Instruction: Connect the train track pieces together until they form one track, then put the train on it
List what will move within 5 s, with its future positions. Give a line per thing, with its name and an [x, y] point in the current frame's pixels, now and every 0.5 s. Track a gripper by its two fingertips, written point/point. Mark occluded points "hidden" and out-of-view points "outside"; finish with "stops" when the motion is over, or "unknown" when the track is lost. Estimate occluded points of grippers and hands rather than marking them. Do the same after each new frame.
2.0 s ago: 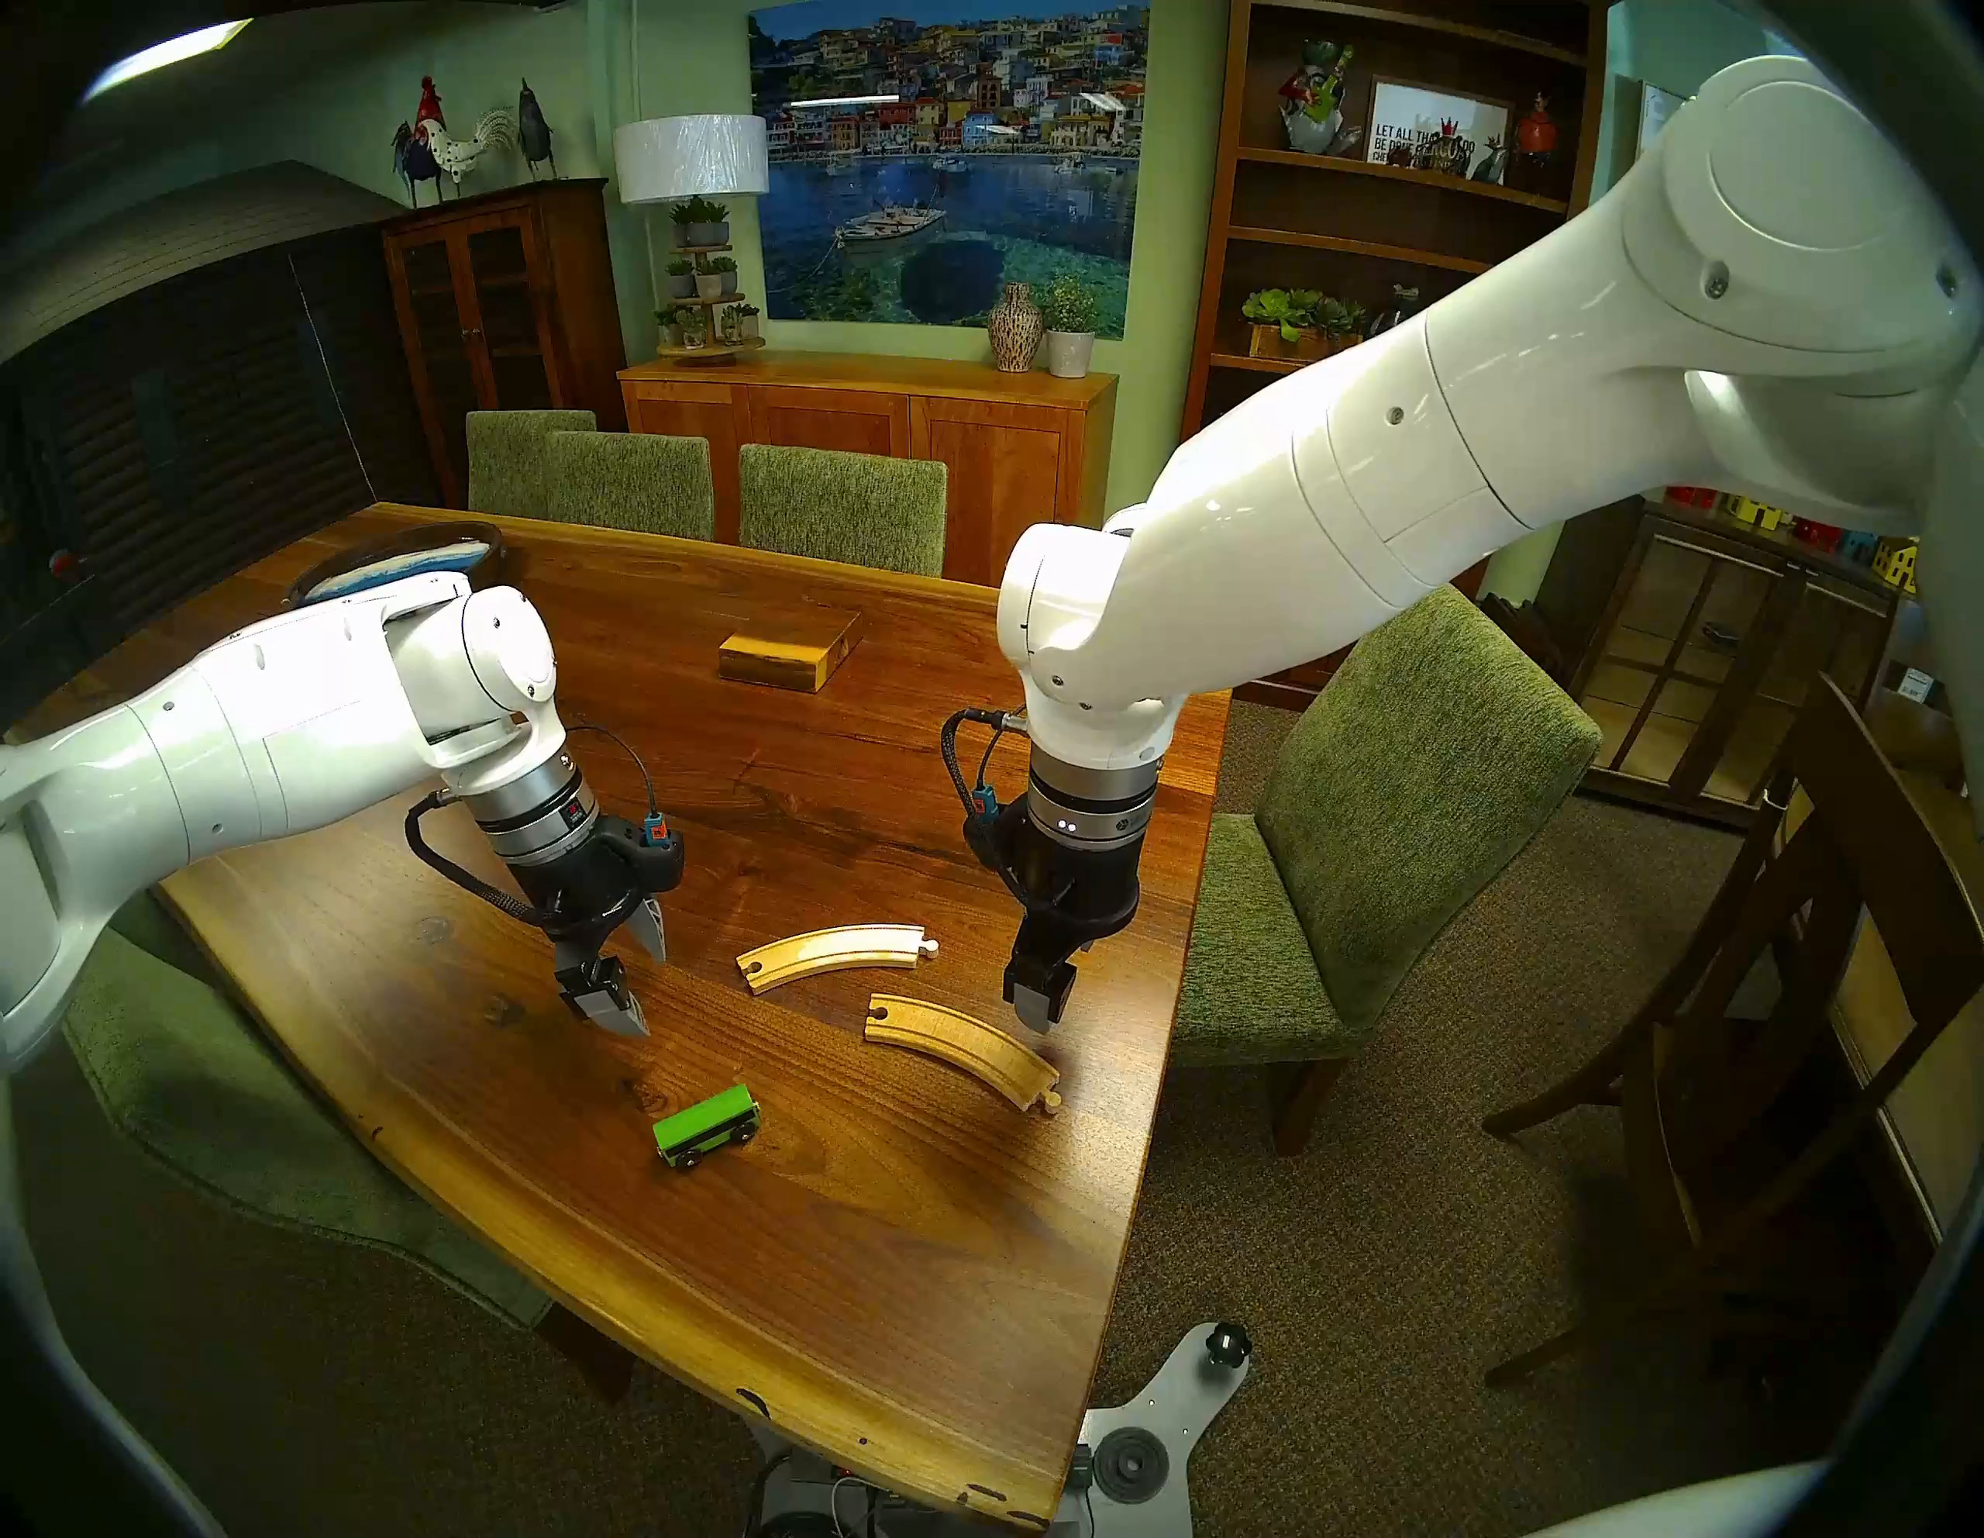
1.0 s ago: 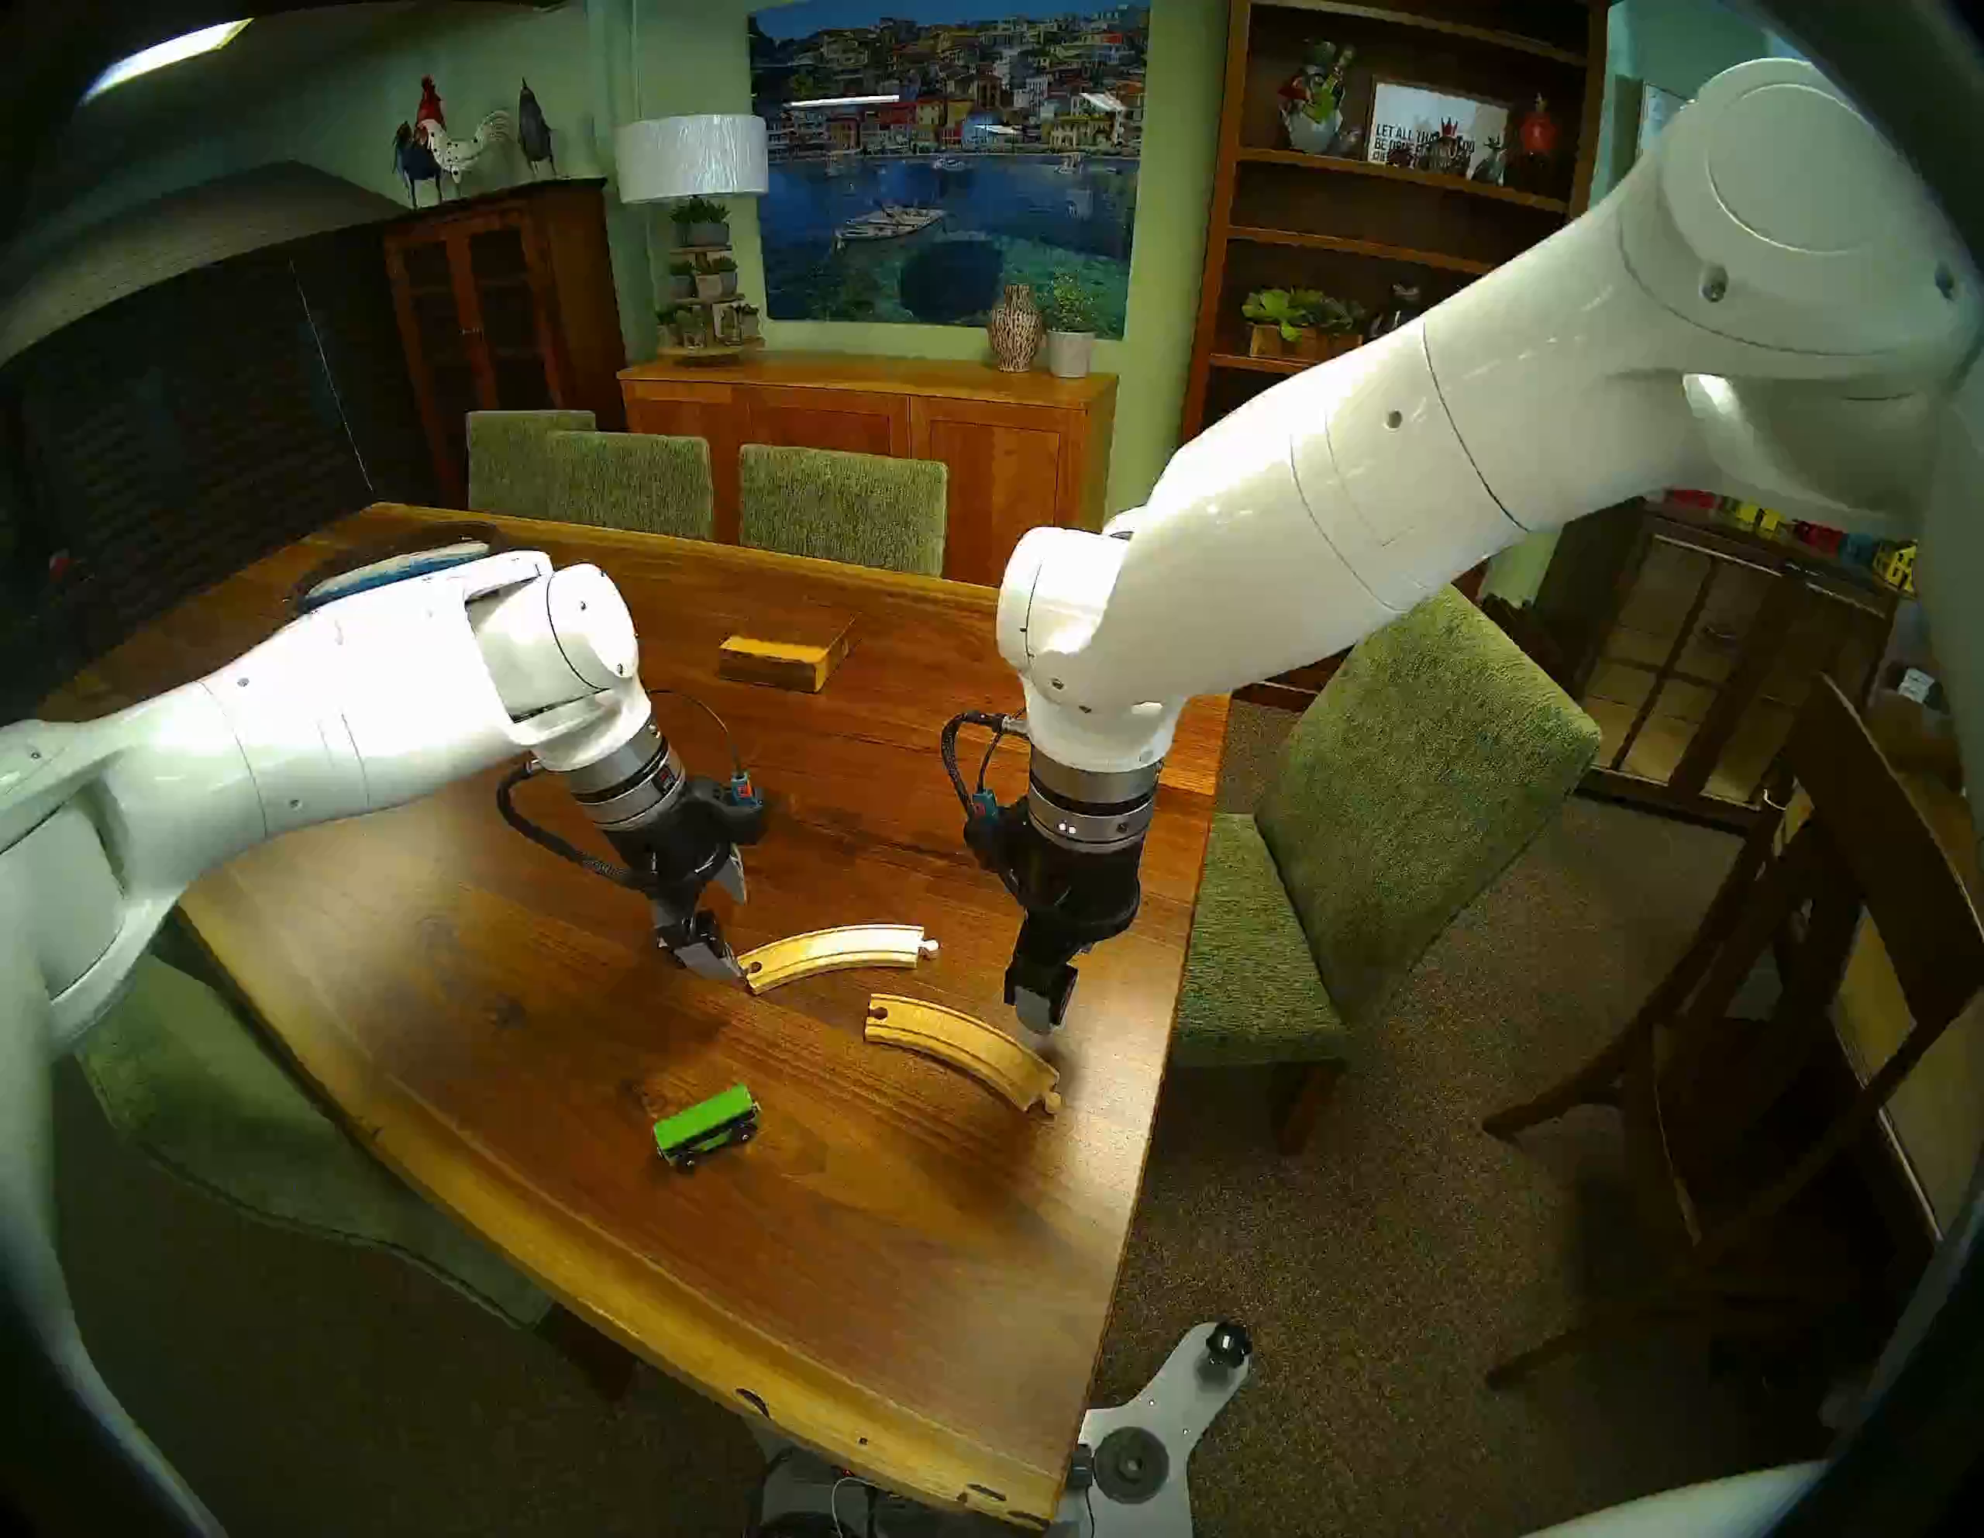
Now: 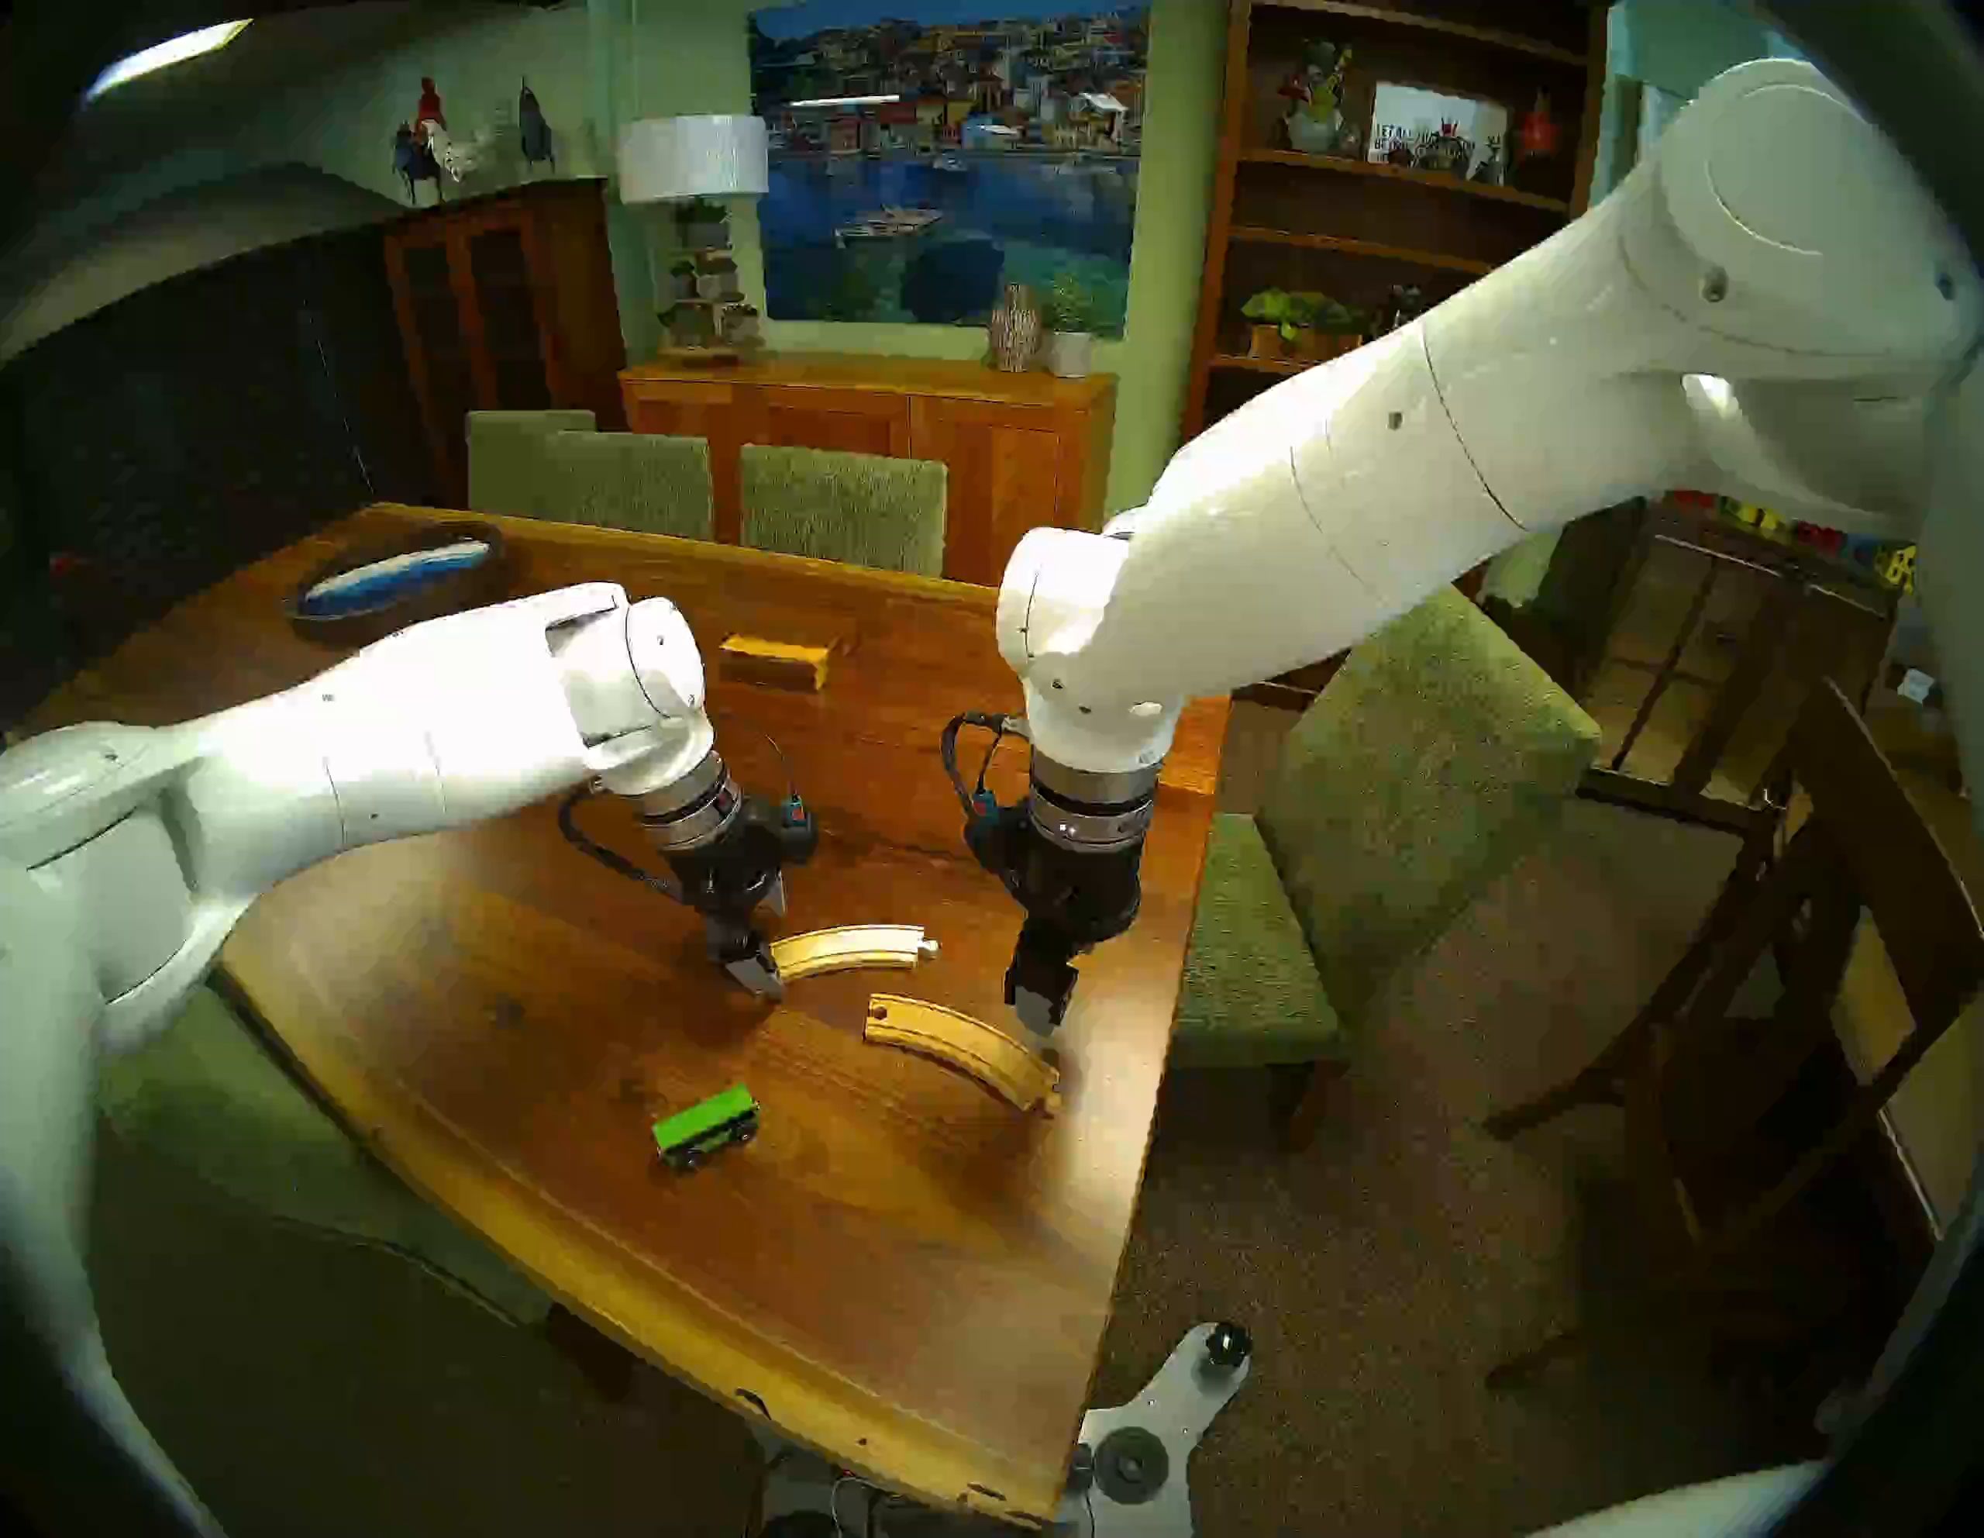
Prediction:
robot's left gripper: [770, 889]/[766, 959] [770, 905]/[765, 965] [765, 922]/[764, 942] [754, 923]/[753, 940] stops
robot's right gripper: [1092, 920]/[1051, 996] [1092, 920]/[1051, 996] [1092, 921]/[1051, 996] [1092, 921]/[1051, 996] [1092, 921]/[1051, 996] [1073, 916]/[1031, 990] [1025, 931]/[980, 1002] [996, 968]/[955, 1038] [1012, 993]/[972, 1067] [1020, 996]/[978, 1071] [1018, 1010]/[994, 1049]

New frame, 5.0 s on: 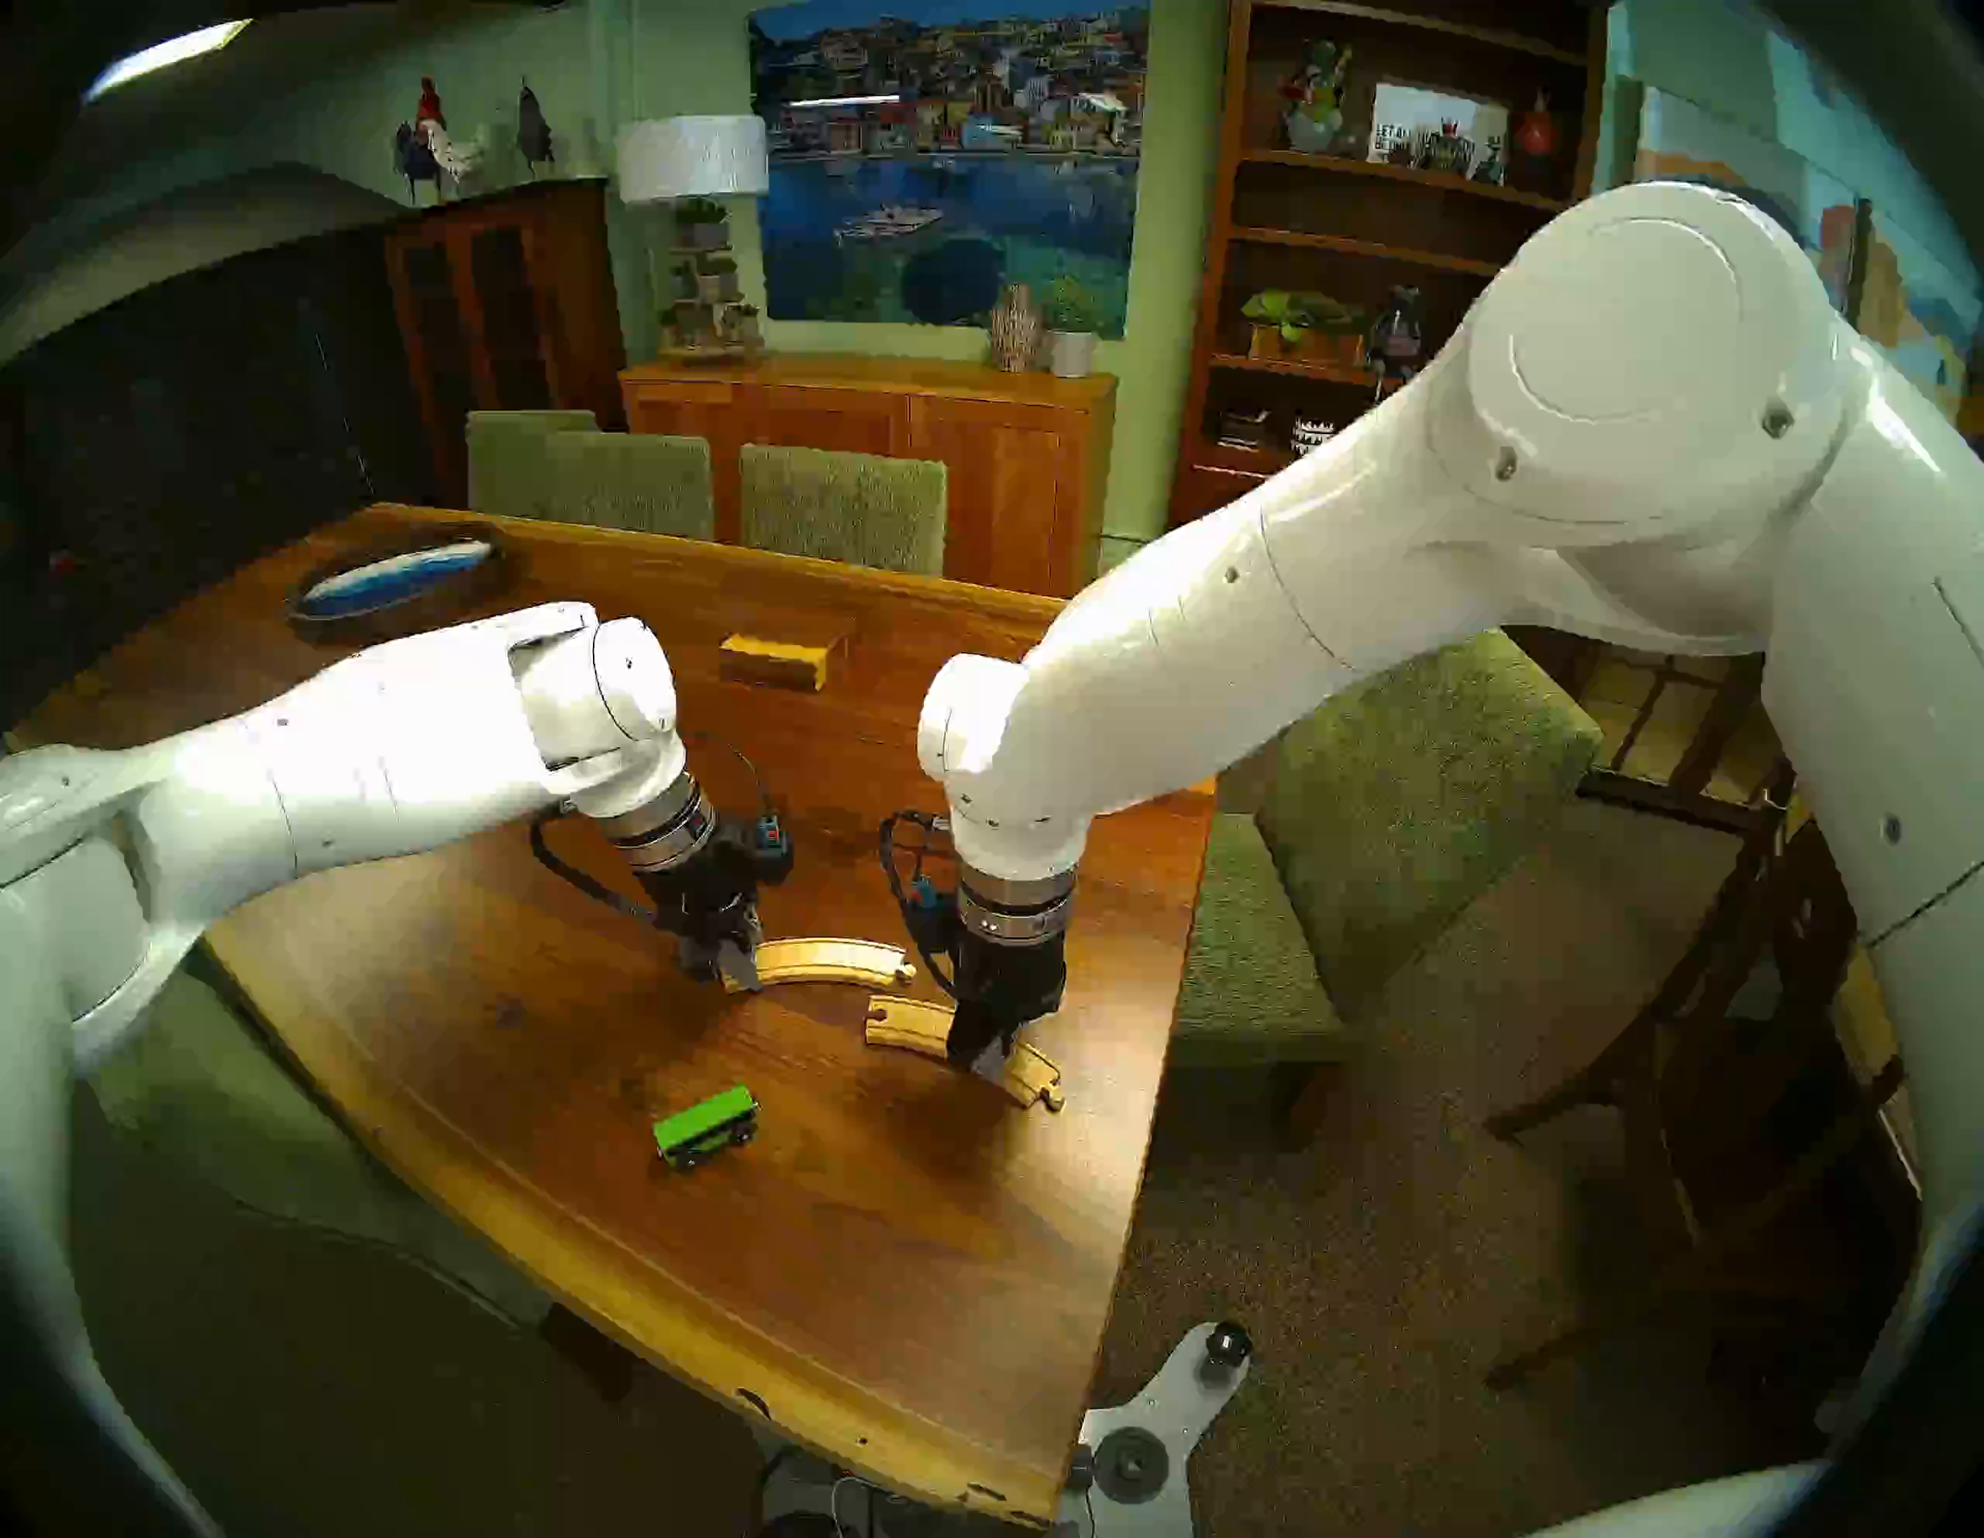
curved wooden track piece: [967, 1042] [973, 1064] [973, 1039] [970, 1008] [978, 1023] [977, 1036] [986, 1030] [998, 986] stops
robot's right gripper: [1018, 1010]/[994, 1049] [1020, 1042]/[1011, 1059] [1020, 1019]/[1009, 1036] [1012, 996]/[999, 1008] [1011, 1012]/[997, 1023] [1013, 1030]/[999, 1041] [1023, 1021]/[1008, 1032] [1035, 975]/[1020, 985] [1028, 973]/[1014, 983] stops

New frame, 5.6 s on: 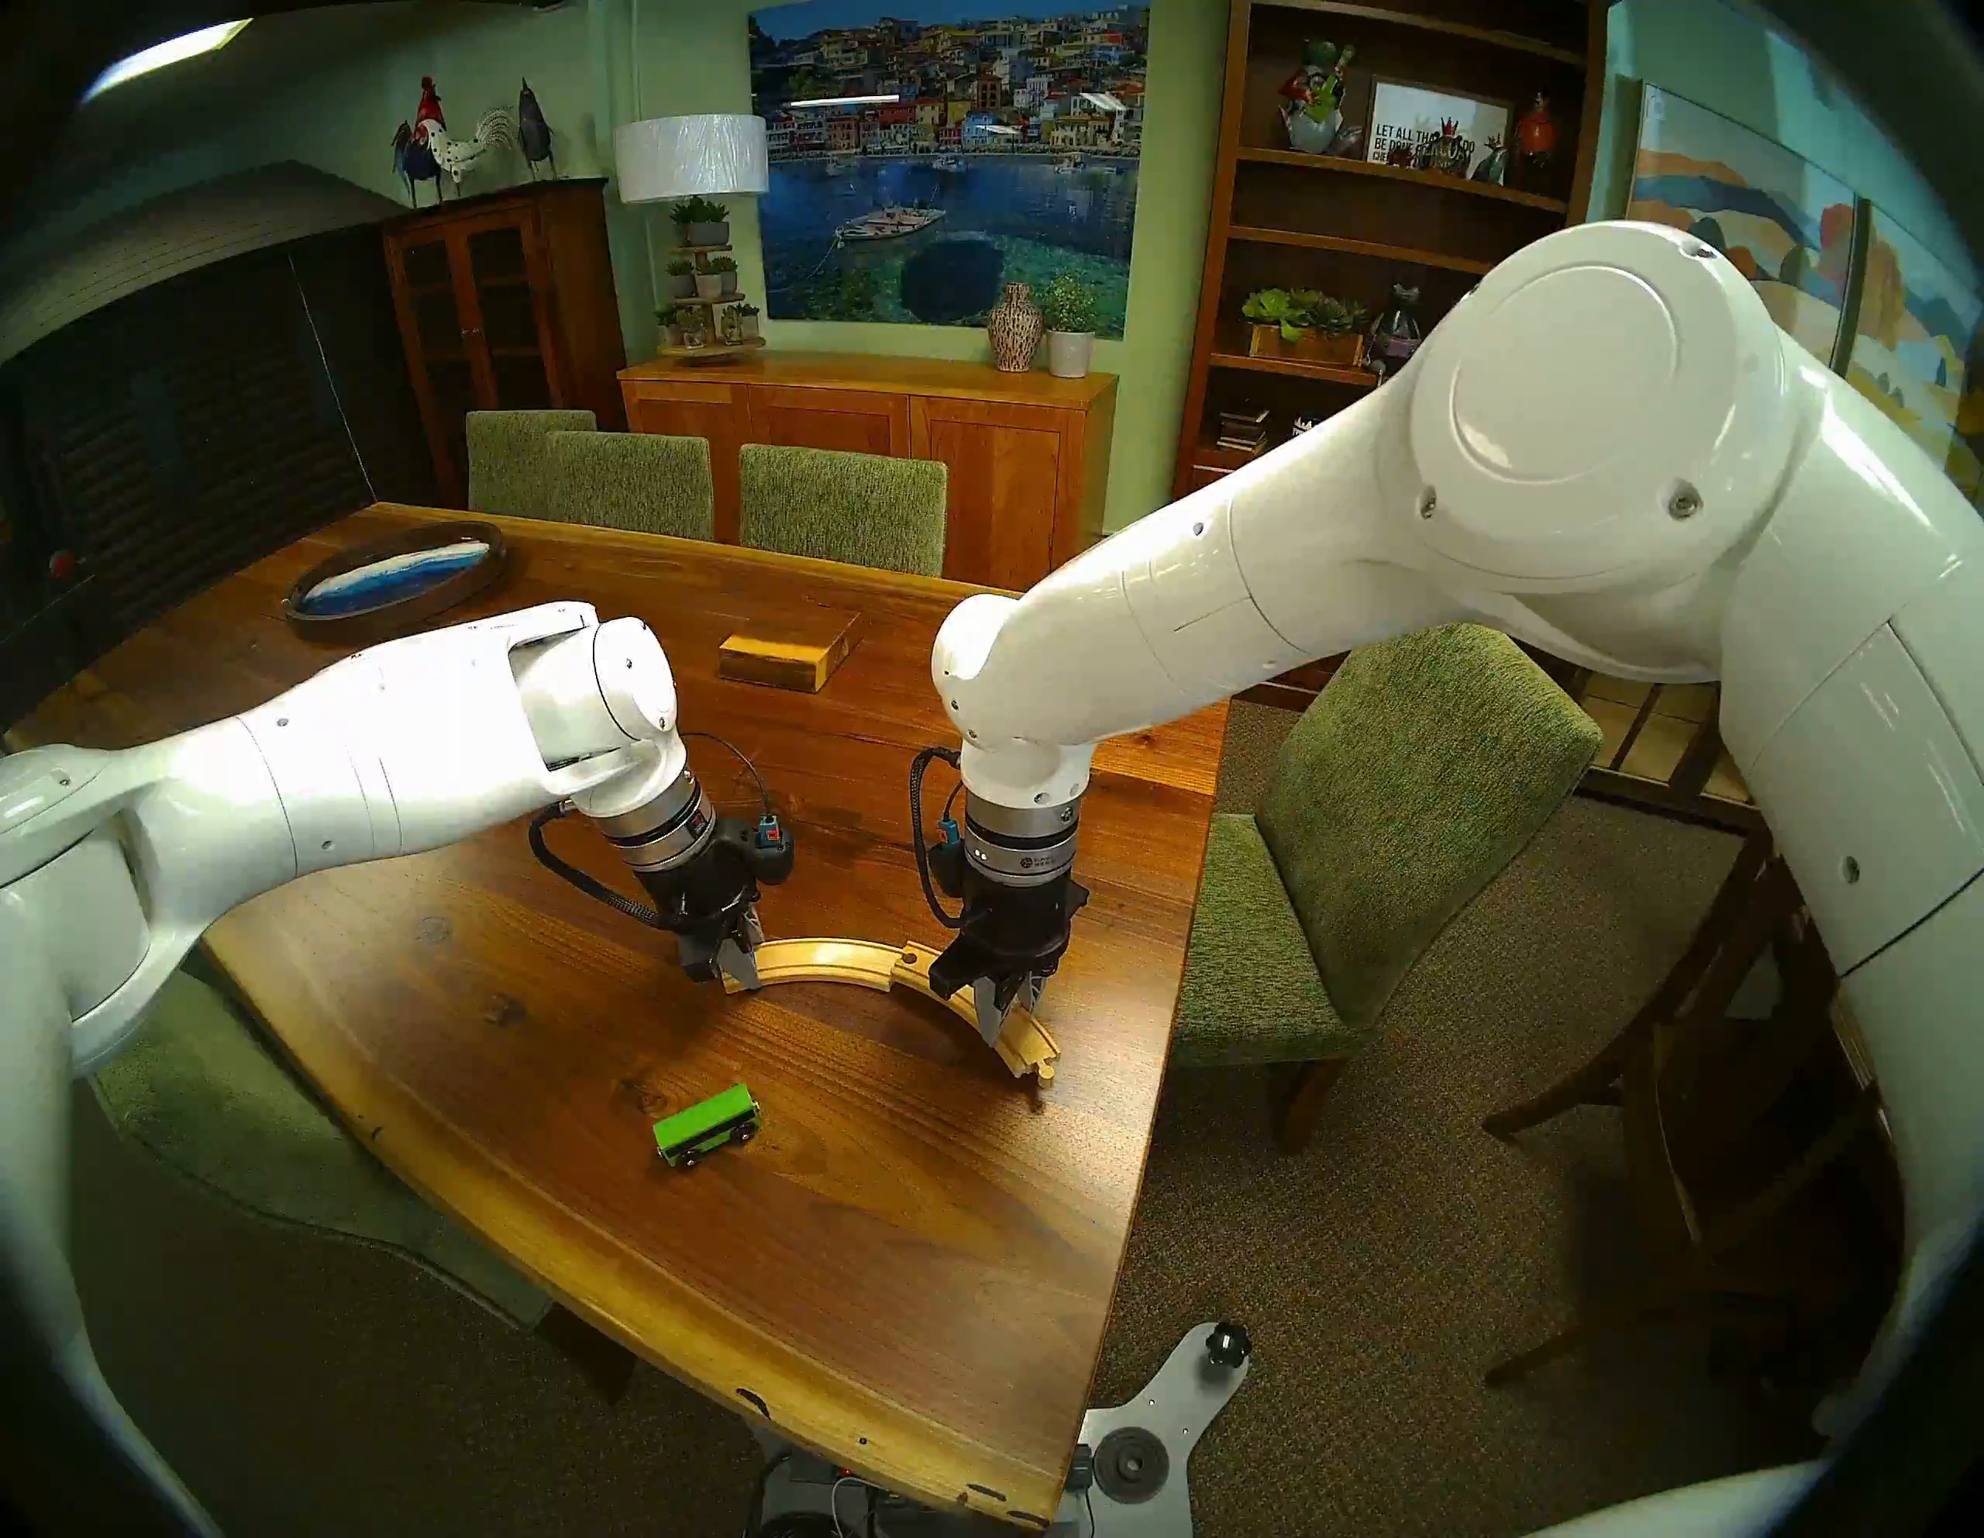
robot's left gripper: [744, 932]/[743, 948] [744, 932]/[743, 948] [744, 932]/[743, 948] [744, 932]/[743, 948] [744, 932]/[743, 948] [744, 932]/[743, 948] [744, 932]/[743, 948] [743, 934]/[742, 950] [743, 932]/[740, 966] [744, 897]/[735, 972] [702, 882]/[691, 966]
robot's right gripper: [1017, 989]/[1004, 998] [1016, 990]/[1003, 1000] [1016, 991]/[1003, 1001] [1014, 992]/[1001, 1002] [1012, 996]/[999, 1007] [1045, 989]/[975, 1044] [1046, 982]/[978, 1047] [1034, 971]/[966, 1040] [1034, 957]/[966, 1026] stops

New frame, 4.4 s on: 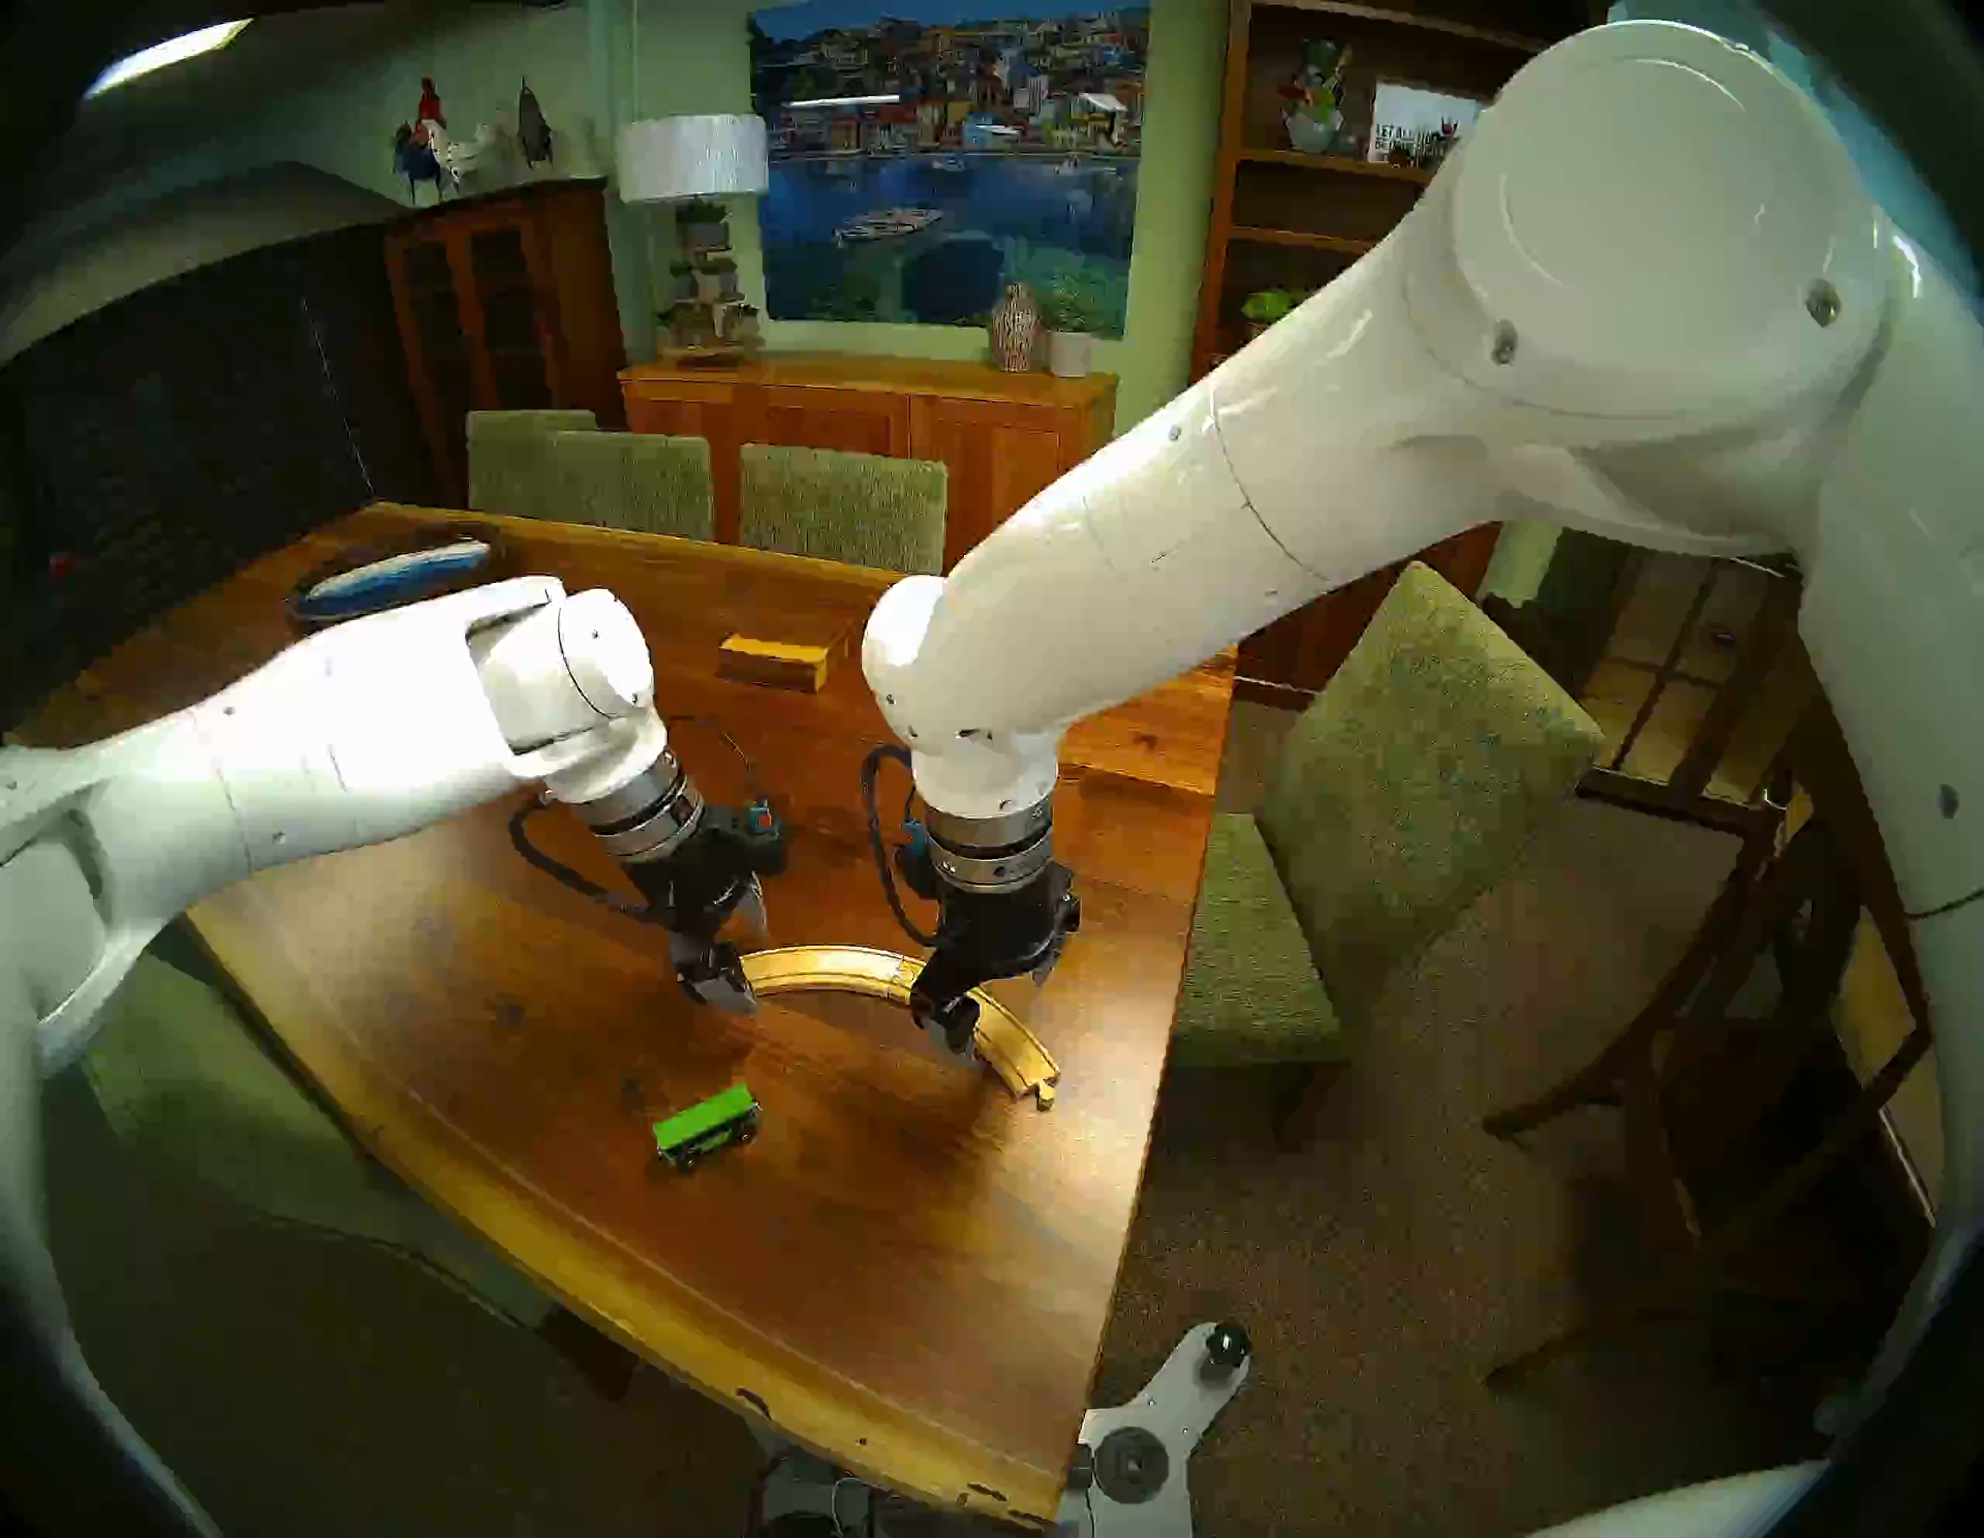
green toy train car: [707, 1126] [707, 1126] [707, 1126] [707, 1126] [707, 1126] [707, 1126] [707, 1126] [707, 1126] [711, 1124] [707, 1074] [702, 974]
robot's left gripper: [747, 903]/[739, 977] [711, 887]/[699, 970] [672, 919]/[661, 1015] [662, 990]/[652, 1102] [643, 1049]/[639, 1166] [629, 1058]/[626, 1171] [641, 1048]/[633, 1152] [677, 1039]/[672, 1137] [691, 1080]/[692, 1129] [685, 1049]/[686, 1062] [681, 947]/[683, 958]

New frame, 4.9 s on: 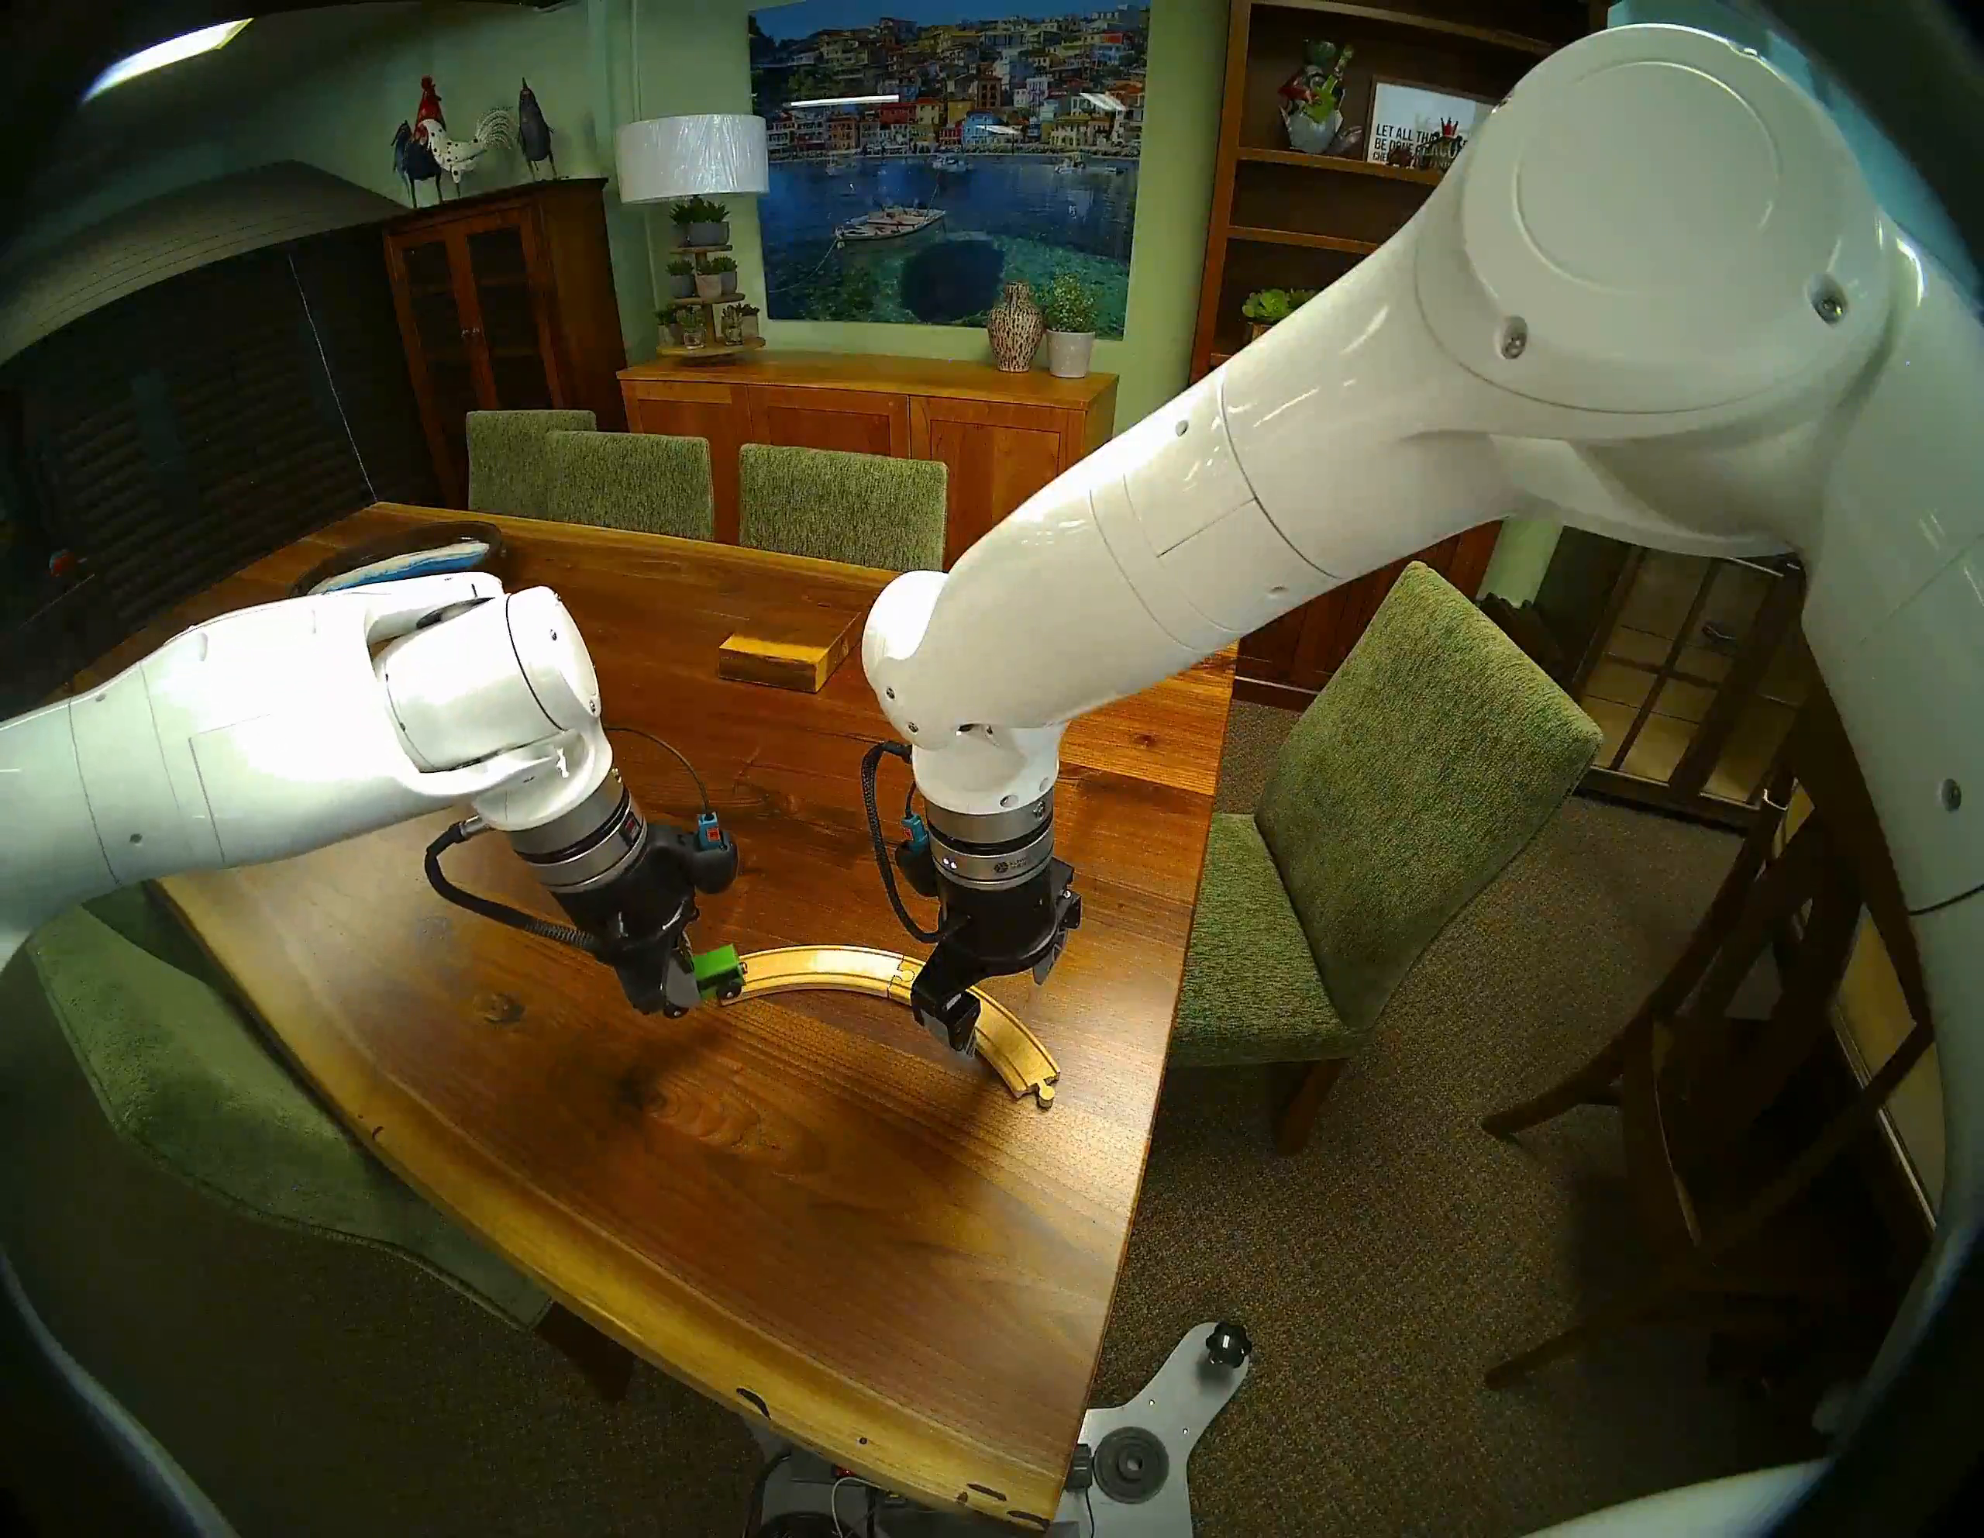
green toy train car: [698, 980] [719, 952] [741, 965] [756, 972] [760, 969] [762, 961] stops
robot's left gripper: [677, 961]/[679, 972] [703, 932]/[704, 942] [732, 943]/[733, 953] [742, 955]/[744, 964] [747, 939]/[749, 948] [748, 923]/[750, 931] [751, 934]/[752, 942] [753, 927]/[757, 958] [753, 912]/[759, 979] [736, 879]/[746, 946] [675, 871]/[688, 937]

